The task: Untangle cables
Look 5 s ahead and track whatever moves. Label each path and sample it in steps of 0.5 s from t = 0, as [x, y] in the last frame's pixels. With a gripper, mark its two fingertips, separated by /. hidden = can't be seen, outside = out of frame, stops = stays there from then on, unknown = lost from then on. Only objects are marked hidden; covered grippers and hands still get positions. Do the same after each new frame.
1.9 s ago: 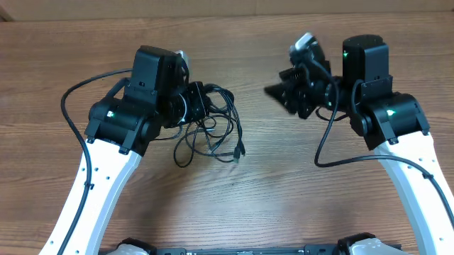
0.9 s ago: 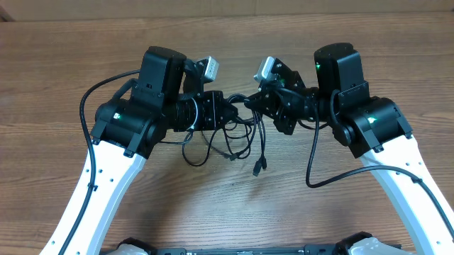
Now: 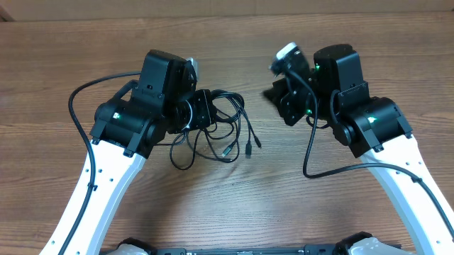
short black cable: [231, 118] [249, 123] [233, 114] [227, 110] [234, 117] [248, 127] [228, 118] [240, 121] [242, 124] [213, 119] [239, 123]
black cable with silver plugs: [204, 133] [219, 133] [214, 135] [203, 141] [206, 145] [219, 147] [205, 147] [211, 148] [214, 149] [194, 152] [208, 152]
black USB-A cable: [224, 126] [240, 130] [228, 126] [220, 120] [227, 123] [240, 133] [221, 124] [231, 126] [234, 129] [206, 125] [230, 132]
robot's left gripper: [215, 110]/[215, 110] [235, 113]/[235, 113] [211, 117]/[211, 117] [208, 104]/[208, 104] [238, 119]/[238, 119] [240, 120]/[240, 120] [212, 109]/[212, 109] [238, 118]/[238, 118] [231, 112]/[231, 112] [201, 111]/[201, 110] [234, 111]/[234, 111]
robot's right gripper: [260, 98]/[272, 86] [251, 106]/[251, 106] [255, 99]/[256, 98] [280, 98]/[284, 97] [249, 127]/[265, 98] [259, 115]/[259, 115] [278, 98]/[278, 98] [253, 131]/[270, 101] [259, 117]/[259, 117] [262, 106]/[262, 106] [253, 125]/[279, 98]

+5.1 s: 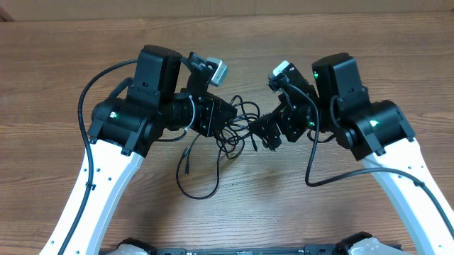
short black cable: [245, 123] [252, 127] [245, 116] [246, 114] [246, 98] [245, 74] [241, 74] [240, 76] [230, 117] [238, 122] [254, 125]
black cable with silver plugs: [211, 152] [216, 154] [216, 140] [220, 135] [223, 116] [227, 89] [222, 93] [220, 96] [221, 121] [234, 125] [254, 132]
black USB-A cable: [235, 133] [240, 138] [238, 126] [240, 126] [241, 111] [242, 90] [238, 93] [236, 96] [229, 121] [237, 125] [249, 127]
robot's left gripper: [236, 112]/[236, 112] [247, 116]/[247, 116] [214, 124]/[214, 124] [194, 118]/[229, 122] [204, 111]/[236, 105] [214, 109]/[231, 86] [223, 99]/[232, 82] [238, 89]/[240, 87] [218, 103]/[218, 103] [229, 102]/[229, 102] [248, 88]/[248, 88]
robot's right gripper: [253, 125]/[279, 100] [252, 129]/[256, 121] [249, 105]/[249, 105] [249, 106]/[249, 105] [253, 82]/[253, 82] [256, 62]/[256, 62] [251, 62]/[251, 62] [247, 65]/[247, 65] [255, 93]/[279, 82] [261, 87]/[287, 88] [248, 100]/[260, 102]

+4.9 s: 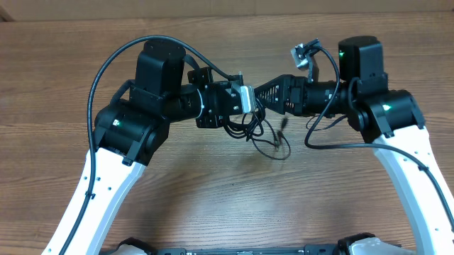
short black cable: [254, 124] [255, 127] [258, 124] [261, 120] [276, 118] [299, 117] [312, 120] [321, 121] [304, 129] [275, 167] [275, 167]
black cable with silver plugs: [255, 130] [248, 137] [252, 133] [257, 128] [264, 118] [273, 106] [294, 120] [304, 125] [289, 123] [252, 138] [252, 138]
black USB-A cable: [250, 127] [247, 127] [252, 126] [257, 124] [272, 122] [295, 120] [310, 115] [315, 124] [297, 133] [274, 149] [274, 149]
robot's left gripper: [246, 91]/[247, 91] [248, 84]/[248, 84] [236, 77]/[237, 77] [242, 74]/[242, 74] [271, 88]/[271, 89] [238, 79]/[238, 79] [198, 61]/[213, 68] [172, 68]/[209, 71] [171, 72]/[209, 75] [170, 78]/[208, 79] [152, 87]/[193, 84]
robot's right gripper: [251, 97]/[266, 100] [254, 106]/[255, 106] [275, 91]/[284, 94] [267, 87]/[273, 114] [272, 106]/[272, 106] [318, 109]/[318, 109] [328, 109]/[328, 109] [334, 91]/[334, 91] [298, 83]/[312, 82] [285, 97]/[329, 93] [274, 128]/[313, 123]

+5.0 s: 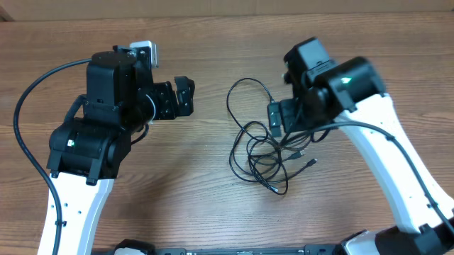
short black cable: [275, 167] [285, 157] [286, 157] [266, 122] [254, 85] [336, 71] [404, 71] hidden hidden [451, 146] [448, 144]
robot's right gripper: [274, 128]/[313, 123] [247, 179]/[276, 170] [262, 185]/[262, 185] [253, 145]/[253, 145] [283, 53]/[283, 53] [371, 18]/[371, 18] outside outside outside outside [450, 69]/outside

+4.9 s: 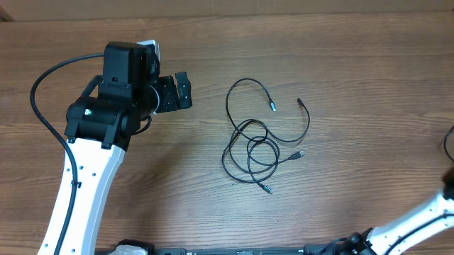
black cable with silver plugs: [248, 138] [248, 138] [248, 138] [248, 138] [248, 138] [248, 139] [249, 138] [248, 143] [253, 122] [249, 83] [261, 57]
robot's right gripper: outside [356, 72]/[388, 89] [284, 110]/[322, 111] [261, 119]/[292, 111] [239, 141]/[264, 127] [243, 150]/[263, 138] [250, 139]/[250, 138] [257, 133]/[257, 133] [261, 86]/[261, 86] [262, 41]/[262, 41] [278, 4]/[278, 4]

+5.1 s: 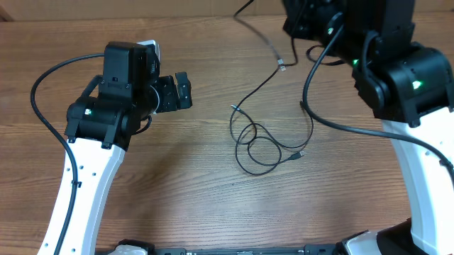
black cable with silver plugs: [264, 53] [301, 62] [377, 76] [405, 96] [417, 97] [423, 112] [424, 126] stops
robot's right gripper: outside outside outside outside outside outside [419, 65]/[443, 88] [352, 82]/[385, 95] [270, 105]/[305, 102] [232, 150]/[263, 143] [229, 168]/[254, 157]

